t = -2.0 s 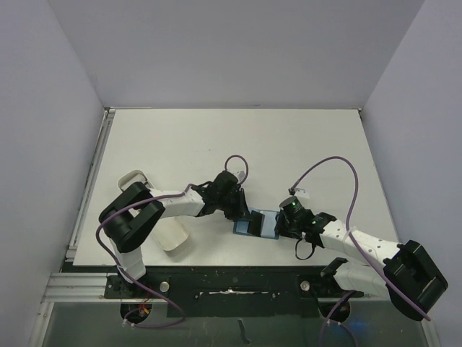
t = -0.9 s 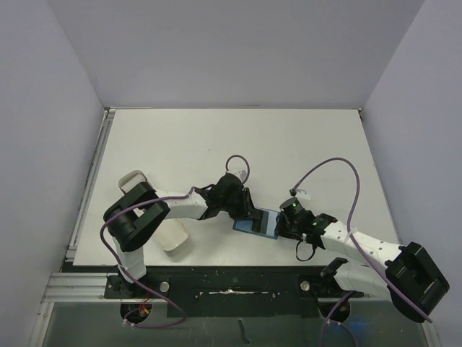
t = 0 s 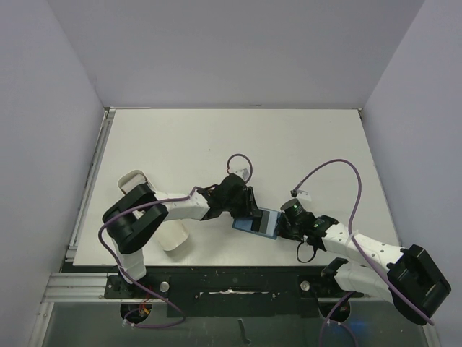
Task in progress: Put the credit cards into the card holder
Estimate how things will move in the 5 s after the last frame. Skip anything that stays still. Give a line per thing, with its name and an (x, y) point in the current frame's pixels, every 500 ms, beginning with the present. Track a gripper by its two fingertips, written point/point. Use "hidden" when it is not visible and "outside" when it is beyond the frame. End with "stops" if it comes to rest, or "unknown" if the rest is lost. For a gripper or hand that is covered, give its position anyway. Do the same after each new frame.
robot's right gripper: (276, 230)/(278, 231) (275, 230)/(278, 230) (274, 228)/(276, 229) (276, 228)/(280, 228) (274, 221)/(277, 222) (274, 223)/(277, 224) (274, 223)/(276, 224) (274, 223)/(276, 224) (277, 223)/(280, 224) (271, 221)/(273, 221) (271, 223)/(273, 224)

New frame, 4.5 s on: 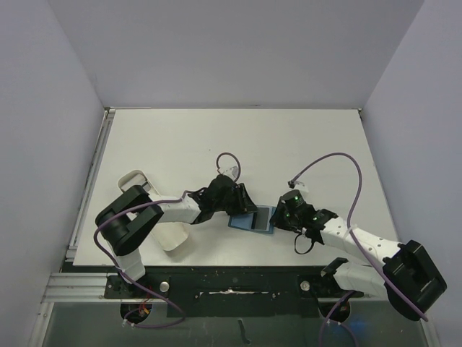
robot's left gripper: (252, 211)/(257, 209) (252, 213)/(257, 211) (254, 213)/(258, 212) (257, 215)/(261, 214) (249, 206)/(257, 206) (193, 175)/(210, 177) (137, 169)/(156, 173) (132, 182)/(146, 187) (133, 183)/(143, 188) stops
robot's right gripper: (271, 220)/(273, 221) (270, 223)/(272, 224) (269, 222)/(271, 223) (273, 224)/(275, 224) (274, 219)/(283, 221) (272, 210)/(286, 213) stops

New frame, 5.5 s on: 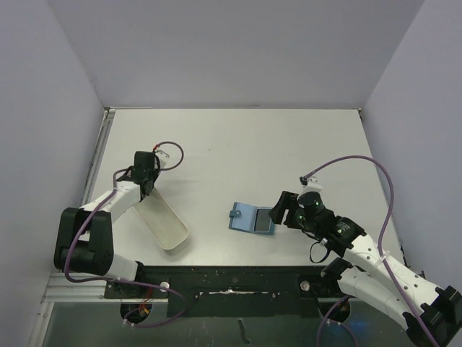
silver card with black stripe: hidden hidden hidden hidden (167, 180) (188, 180) (203, 181) (221, 188) (234, 198) (244, 204) (254, 207)
silver printed credit card: hidden hidden hidden hidden (165, 182) (184, 187) (196, 197) (202, 206) (205, 210) stops
robot's left gripper: (135, 183)/(139, 186) (138, 185)/(138, 185) (143, 184)/(143, 184) (148, 180)/(148, 180) (161, 173)/(161, 173) (185, 175)/(185, 175) (196, 177)/(196, 177) (222, 188)/(222, 188) (228, 193)/(228, 193) (231, 198)/(231, 198) (223, 198)/(228, 198)
robot's right gripper: (270, 213)/(285, 215) (270, 213)/(285, 216) (271, 212)/(285, 215) (271, 211)/(285, 213) (261, 202)/(274, 204) (228, 184)/(237, 184) (212, 178)/(220, 180) (237, 182)/(248, 185) (240, 194)/(247, 195) (243, 200)/(243, 200) (258, 205)/(258, 205)

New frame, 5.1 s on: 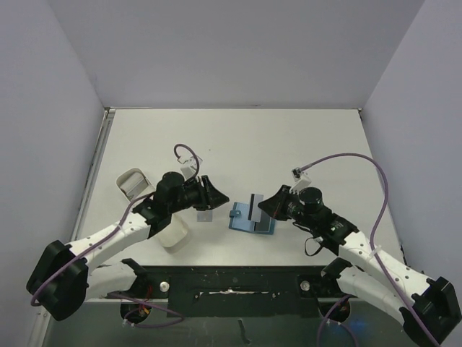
blue card holder: (253, 219) (253, 219) (253, 219) (252, 219) (253, 218) (255, 219) (258, 218) (263, 219) (267, 220) (272, 220) (273, 221)
black credit card: (263, 220) (263, 220) (263, 220) (263, 220) (264, 220) (265, 220) (270, 218) (275, 220) (278, 219) (283, 220) (284, 222)
silver card with black stripe: (256, 207) (263, 211) (261, 216) (259, 218) (258, 218) (258, 219) (258, 218) (262, 219) (264, 220) (268, 219) (268, 220)
robot's left gripper: (223, 199)/(228, 199) (230, 209)/(236, 209) (229, 214)/(234, 215) (231, 218)/(235, 218) (232, 219)/(236, 219) (233, 219)/(237, 219) (237, 221)/(241, 221) (241, 224)/(245, 224) (243, 224)/(246, 224) (245, 223)/(247, 223) (248, 222)/(249, 222)
robot's right gripper: (260, 204)/(260, 204) (268, 206)/(268, 206) (264, 214)/(264, 214) (263, 214)/(263, 214) (261, 215)/(261, 215) (261, 215)/(261, 215) (262, 215)/(262, 215) (264, 216)/(266, 217) (262, 215)/(268, 217) stops

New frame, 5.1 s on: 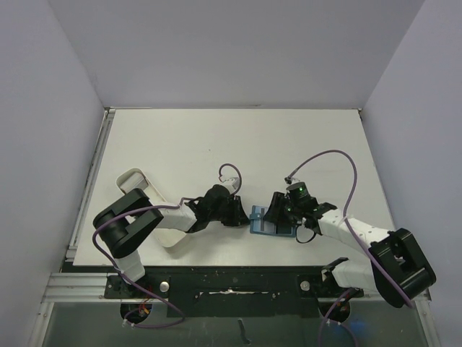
robot's left gripper: (248, 222)/(249, 222) (248, 222)/(249, 222) (250, 222)/(251, 222) (253, 221)/(254, 221) (254, 223)/(255, 223) (252, 222)/(256, 222) (254, 222)/(258, 221) (255, 221)/(258, 221) (255, 221)/(259, 220) stops

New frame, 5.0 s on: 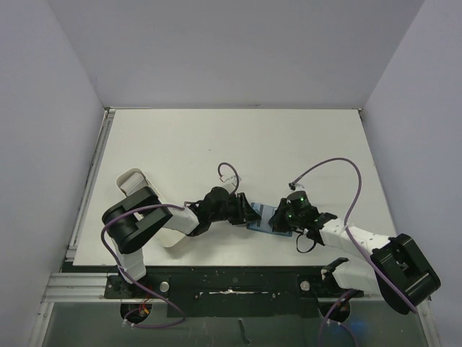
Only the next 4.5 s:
silver card with black stripe: (263, 217) (263, 215) (267, 215) (273, 214) (273, 215) (276, 217) stops
robot's left gripper: (258, 219)/(261, 218) (263, 217)/(265, 217) (267, 217)/(269, 216) (275, 213)/(277, 213) (274, 216)/(277, 216) (277, 213)/(280, 213) (260, 200)/(274, 203) (181, 161)/(199, 165) (132, 174)/(149, 181) (132, 181)/(143, 187)
robot's right gripper: (269, 222)/(270, 222) (269, 222)/(270, 222) (274, 224)/(277, 224) (280, 217)/(286, 219) (287, 210)/(296, 214) (287, 211)/(299, 216) (283, 210)/(302, 217) (280, 209)/(301, 215) (276, 211)/(297, 216) (275, 210)/(296, 214)

